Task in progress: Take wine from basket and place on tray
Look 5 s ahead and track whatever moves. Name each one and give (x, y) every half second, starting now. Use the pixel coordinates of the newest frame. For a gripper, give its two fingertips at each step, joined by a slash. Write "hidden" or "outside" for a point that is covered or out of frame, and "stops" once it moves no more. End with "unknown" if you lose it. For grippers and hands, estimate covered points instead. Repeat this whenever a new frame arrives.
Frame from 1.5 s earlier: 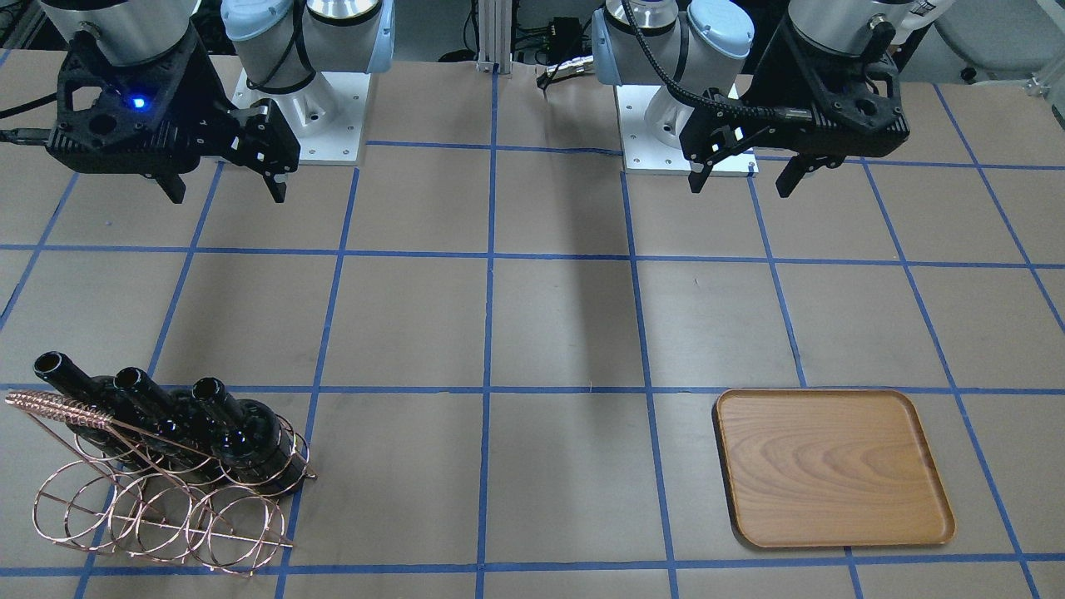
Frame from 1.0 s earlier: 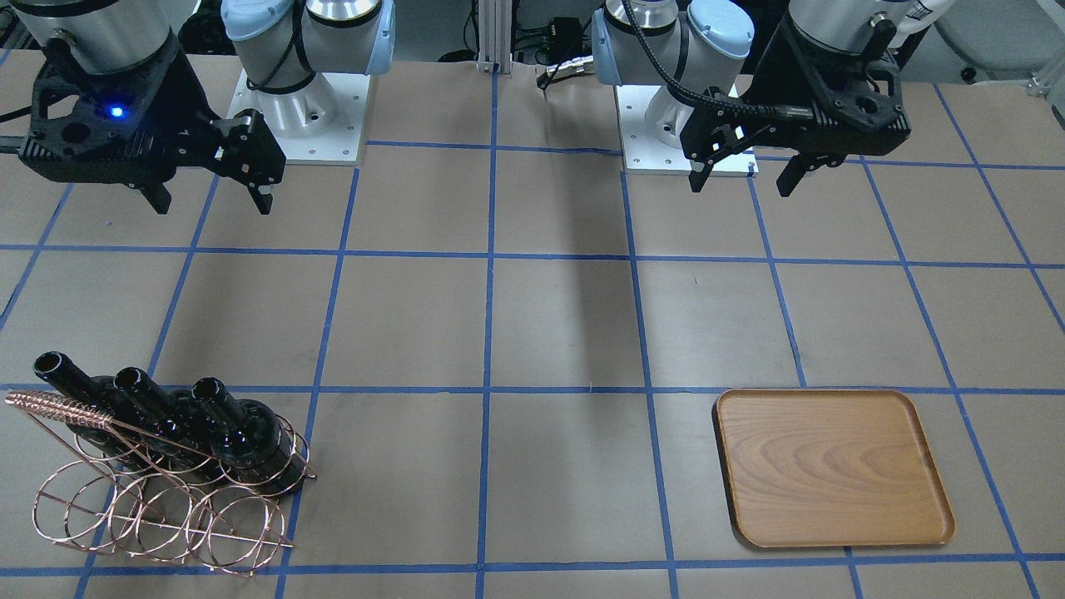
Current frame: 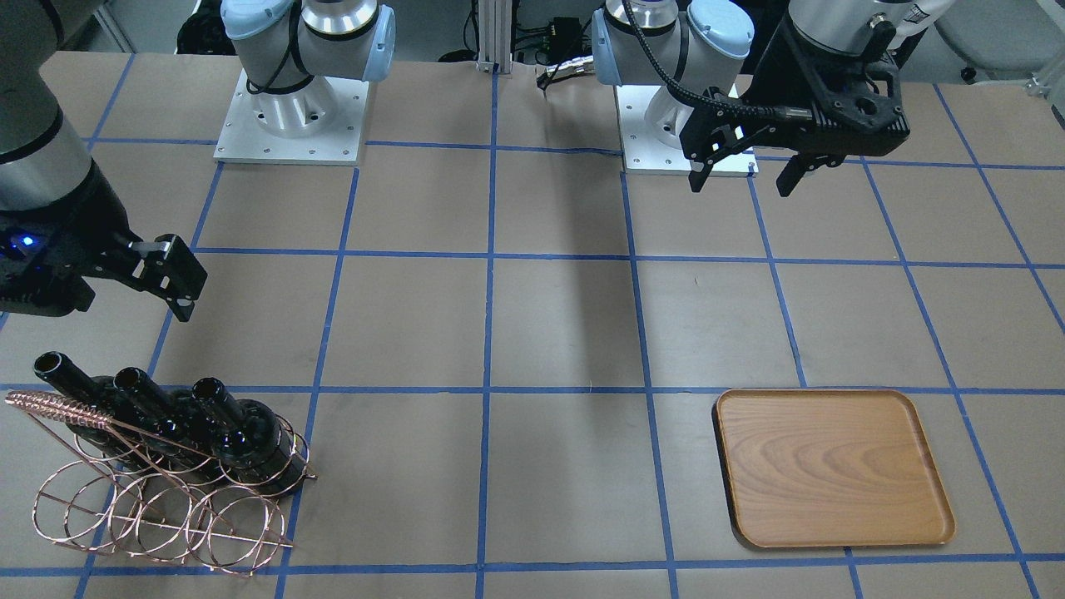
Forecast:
dark wine bottle: (173, 428) (173, 428) (173, 428) (173, 428) (173, 428) (173, 428) (173, 428) (173, 428) (173, 428) (166, 425) (193, 399)
robot's right gripper: (187, 307)/(91, 297) (185, 346)/(93, 339) (191, 364)/(103, 358) (186, 374)/(98, 369) (178, 380)/(93, 374) (181, 379)/(107, 373) (183, 380)/(117, 377) (179, 382)/(128, 380) (173, 382)/(134, 381) (166, 383)/(137, 382) (138, 371)/(106, 369)

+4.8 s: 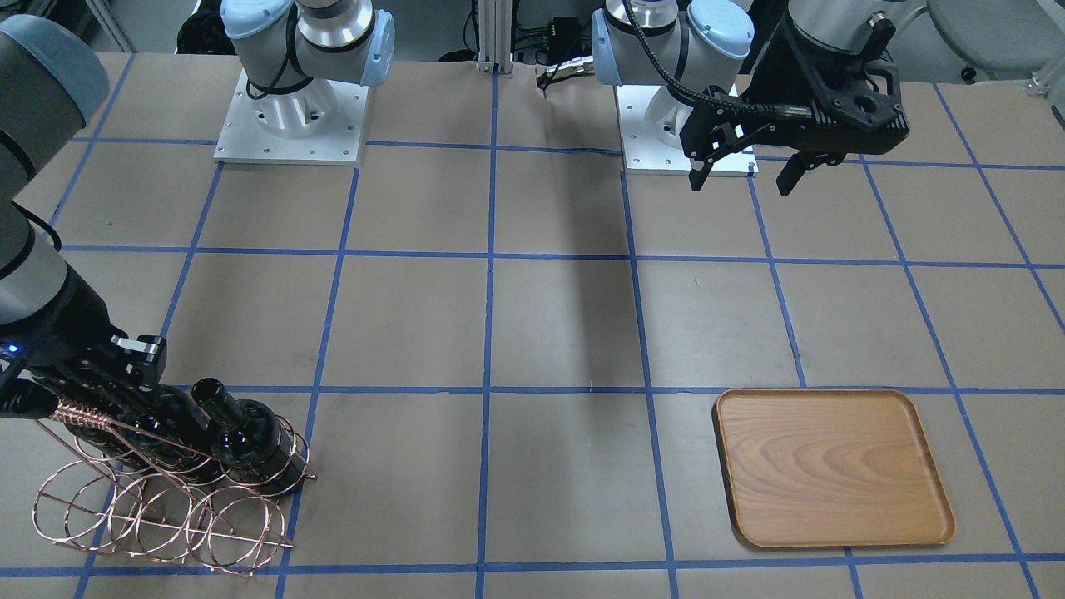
dark wine bottle: (161, 423) (236, 366) (311, 310) (385, 253) (447, 262) (506, 277) (545, 283) stops
robot's left gripper: (781, 183)/(699, 181) (781, 183)/(699, 181) (781, 182)/(699, 181) (785, 182)/(703, 181) (796, 182)/(712, 183) (803, 184)/(720, 185) (824, 187)/(741, 190) (821, 187)/(738, 190) (820, 187)/(738, 189) (815, 187)/(733, 191) (737, 199)/(658, 204)
robot's right gripper: (153, 382)/(123, 380) (114, 334)/(80, 332) (172, 219)/(135, 216) (378, 191)/(348, 185) (501, 222)/(475, 216) (543, 244)/(520, 236) (552, 235)/(530, 229) (558, 223)/(536, 217) (565, 225)/(529, 215) (537, 243)/(464, 232) (389, 222)/(300, 214)

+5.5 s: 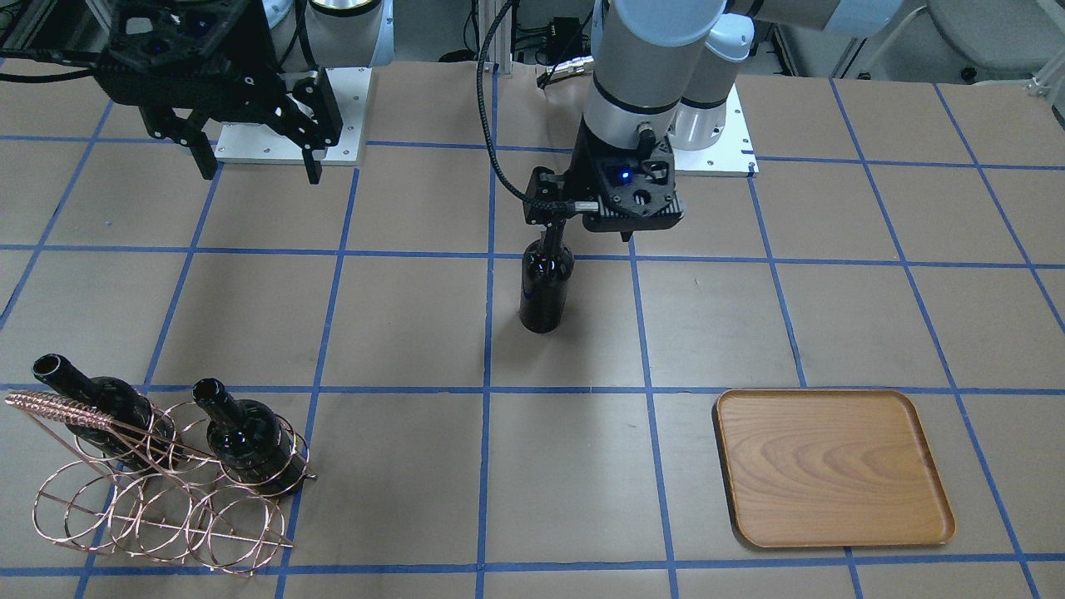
dark wine bottle: (546, 276) (546, 276) (546, 276) (546, 276) (544, 278) (637, 325) (757, 385) (849, 430) (850, 424) stops
robot's left gripper: (627, 224)/(556, 230) (604, 235)/(535, 237) (598, 226)/(532, 228) (589, 224)/(531, 225) (573, 226)/(550, 226) (612, 251)/(587, 250) (784, 327)/(755, 326) (916, 375)/(887, 374) (924, 384)/(897, 383) (937, 380)/(886, 379) (965, 361)/(883, 359)

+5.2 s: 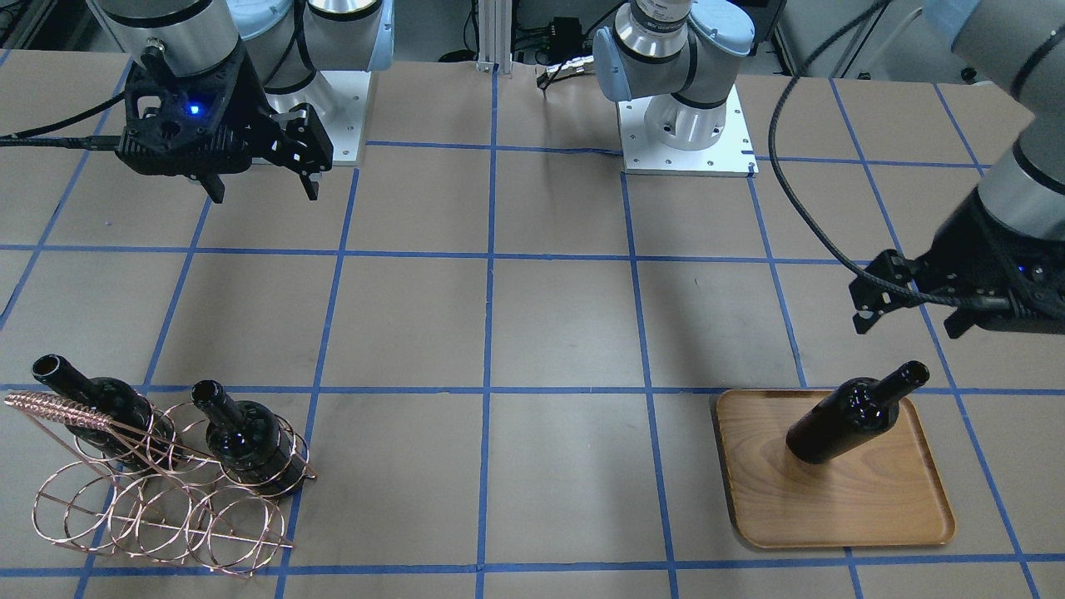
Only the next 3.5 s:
robot's left gripper: (949, 328)/(863, 325) (846, 240)/(759, 239) (796, 201)/(715, 199) (794, 200)/(714, 204) (798, 199)/(717, 204) (812, 211)/(728, 215) stops

